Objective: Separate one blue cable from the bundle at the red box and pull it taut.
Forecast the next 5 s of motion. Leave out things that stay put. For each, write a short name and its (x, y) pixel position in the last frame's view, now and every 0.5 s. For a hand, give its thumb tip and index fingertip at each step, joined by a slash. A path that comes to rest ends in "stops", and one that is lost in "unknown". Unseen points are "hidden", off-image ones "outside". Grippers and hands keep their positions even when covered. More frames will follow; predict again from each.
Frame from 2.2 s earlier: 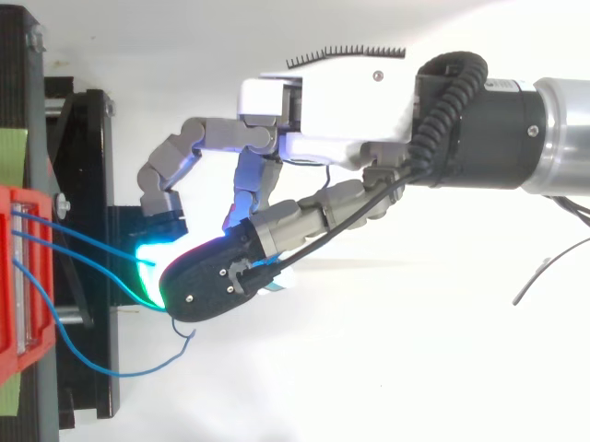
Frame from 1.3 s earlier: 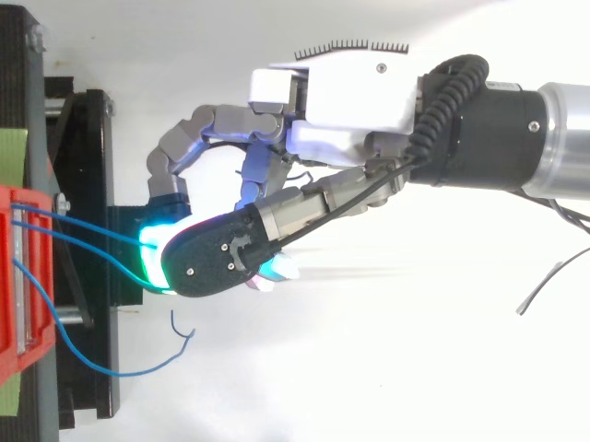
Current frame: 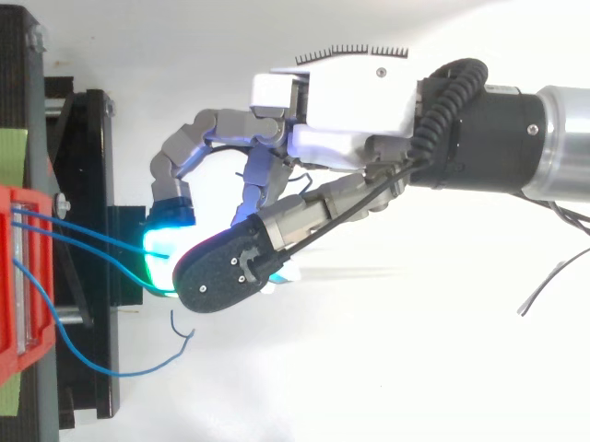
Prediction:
blue cable: (164, 254) (168, 257) (172, 259) (177, 262) (183, 262) (184, 256) (191, 244) (189, 237) stops
blue cable: (155, 285) (160, 279) (166, 274) (172, 269) (178, 263) (180, 257) (187, 248) (186, 244) (185, 239) (184, 238) (178, 252)
blue cable: (104, 351) (103, 353) (101, 355) (99, 356) (98, 350) (98, 325) stops
robot hand: (181, 290)/(171, 284) (196, 298)/(184, 288) (211, 306)/(196, 292) (228, 313)/(211, 295) (245, 314)/(230, 297) (247, 306)/(230, 290) (250, 285)/(235, 273) (251, 280)/(234, 268) stops

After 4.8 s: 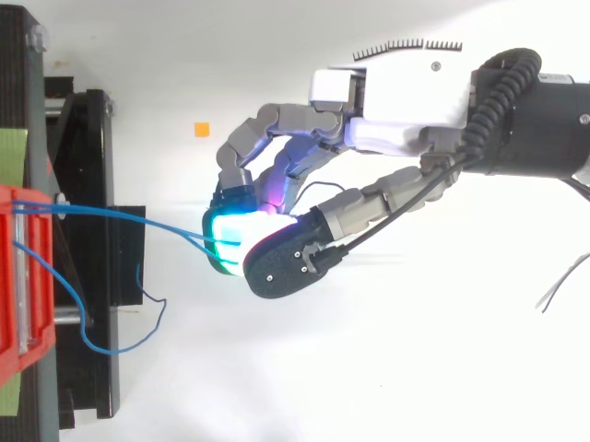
blue cable: (188, 233) (188, 233) (189, 234) (194, 232) (205, 227) (215, 226) (224, 229) (229, 231) stops
blue cable: (184, 238) (169, 274) (151, 277) (133, 276) (112, 270) (105, 271) (108, 277) stops
robot hand: (251, 278)/(234, 265) (251, 278)/(234, 265) (252, 279)/(236, 266) (270, 278)/(252, 264) (309, 273)/(289, 259) (337, 275)/(314, 258) (357, 281)/(331, 260) (369, 285)/(341, 262) stops

